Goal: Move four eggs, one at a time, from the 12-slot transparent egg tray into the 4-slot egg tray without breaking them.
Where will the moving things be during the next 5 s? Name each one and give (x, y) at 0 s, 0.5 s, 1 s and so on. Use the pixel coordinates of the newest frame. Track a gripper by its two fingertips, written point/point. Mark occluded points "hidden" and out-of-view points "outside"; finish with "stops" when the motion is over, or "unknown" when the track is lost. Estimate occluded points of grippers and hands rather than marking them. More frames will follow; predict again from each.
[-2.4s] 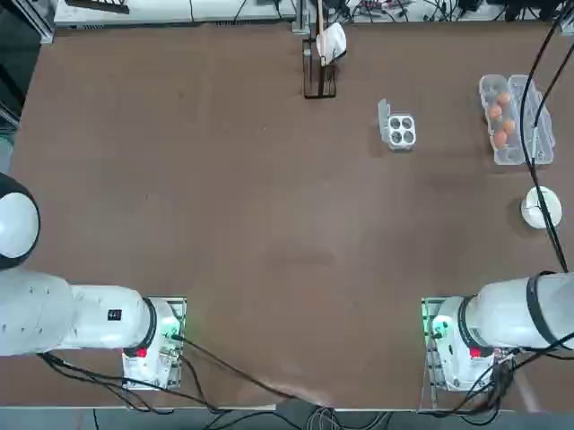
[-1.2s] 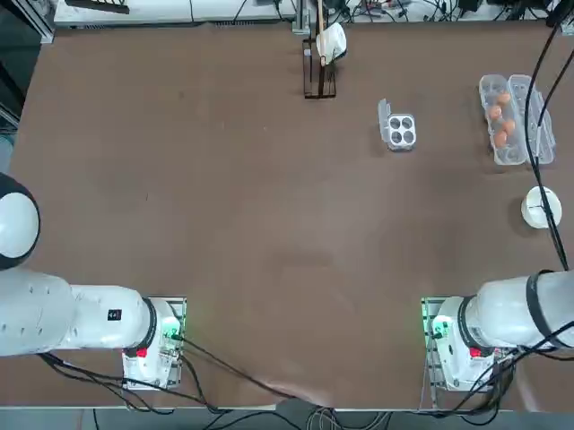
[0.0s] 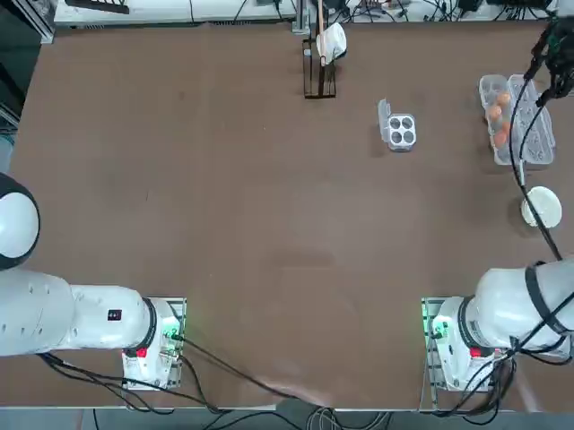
brown egg: (500, 138) (500, 138) (500, 138) (500, 138) (500, 138) (500, 138) (500, 138) (500, 138) (507, 129) (502, 112) (471, 96)
right gripper: (526, 77)/(539, 105) (512, 103)/(522, 128) (505, 116)/(512, 140) (503, 120)/(509, 143) (501, 123)/(506, 146) (498, 126)/(504, 148) (497, 128)/(502, 149) (497, 130)/(501, 149) (505, 120)/(510, 139) (500, 103)/(505, 122) (470, 86)/(475, 105)

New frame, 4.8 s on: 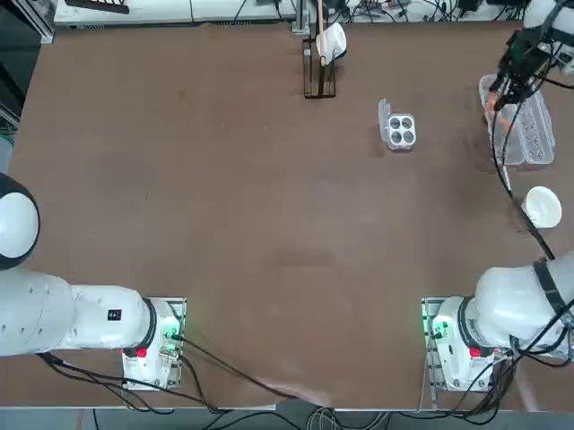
brown egg: (493, 99) (450, 92) (426, 99) (410, 112) (397, 124) (396, 133) stops
right gripper: (491, 90)/(497, 109) (448, 82)/(453, 101) (426, 89)/(430, 108) (410, 102)/(413, 120) (398, 114)/(401, 133) (398, 120)/(400, 137) (399, 119)/(402, 137) (410, 102)/(413, 126) (435, 85)/(441, 111) (469, 89)/(478, 114) (498, 98)/(511, 122)

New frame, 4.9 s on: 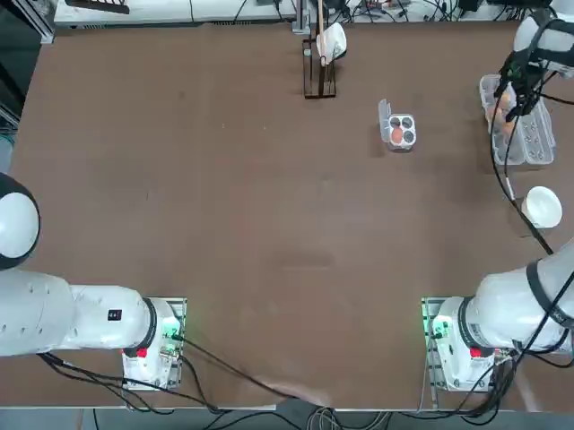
brown egg: (495, 111) (495, 111) (495, 111) (495, 111) (495, 111) (495, 111) (495, 111) (495, 111) (494, 112) (494, 109) (501, 96)
right gripper: (496, 96)/(509, 120) (503, 104)/(517, 128) (503, 94)/(516, 118) (498, 94)/(509, 118) (494, 97)/(505, 121) (491, 99)/(501, 123) (491, 101)/(500, 124) (490, 102)/(500, 124) (489, 104)/(498, 121) (491, 101)/(498, 118) (498, 87)/(506, 105)

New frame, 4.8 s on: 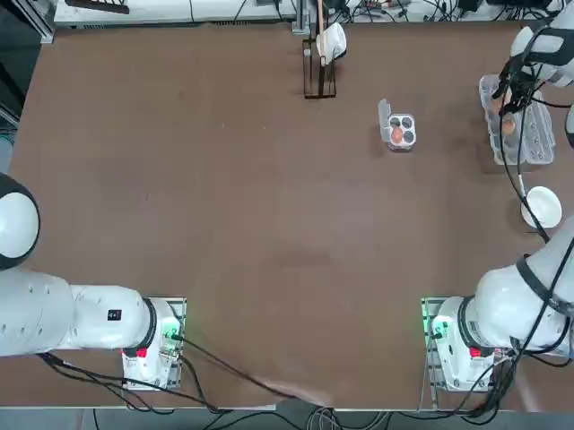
brown egg: (497, 105) (505, 87) (483, 73) (453, 74) (424, 79) (398, 92) (397, 103) (396, 114) (396, 117) stops
right gripper: (494, 97)/(501, 114) (502, 78)/(511, 96) (480, 62)/(489, 81) (450, 64)/(459, 83) (421, 69)/(429, 87) (396, 82)/(402, 100) (395, 93)/(401, 112) (395, 104)/(401, 123) (396, 107)/(403, 125) (396, 107)/(404, 125) (398, 99)/(407, 122)

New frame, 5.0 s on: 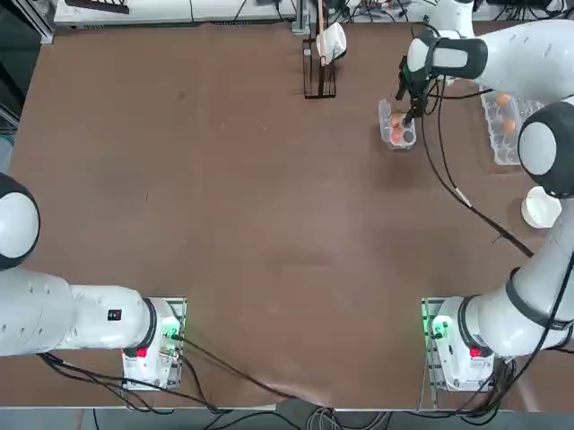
right gripper: (398, 99)/(407, 122) (428, 84)/(439, 108) (465, 73)/(477, 98) (504, 75)/(518, 99) (504, 76)/(515, 101) (503, 77)/(512, 102) (502, 79)/(510, 104) (500, 82)/(508, 107) stops

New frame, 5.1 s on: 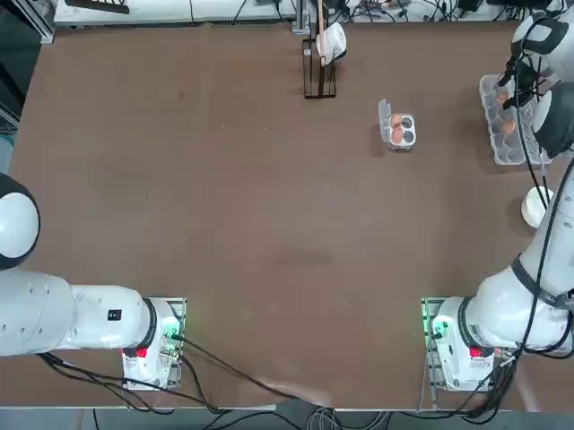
brown egg: (503, 99) (503, 98) (504, 95) (506, 84) (506, 69) (491, 64) (458, 79) (426, 97) (419, 107) (412, 117) (408, 124)
right gripper: (500, 85)/(505, 107) (500, 87)/(505, 107) (500, 87)/(505, 105) (503, 75)/(508, 93) (503, 59)/(509, 78) (488, 54)/(496, 73) (454, 69)/(464, 87) (422, 88)/(431, 105) (417, 98)/(425, 115) (412, 108)/(419, 125) (409, 116)/(415, 133)

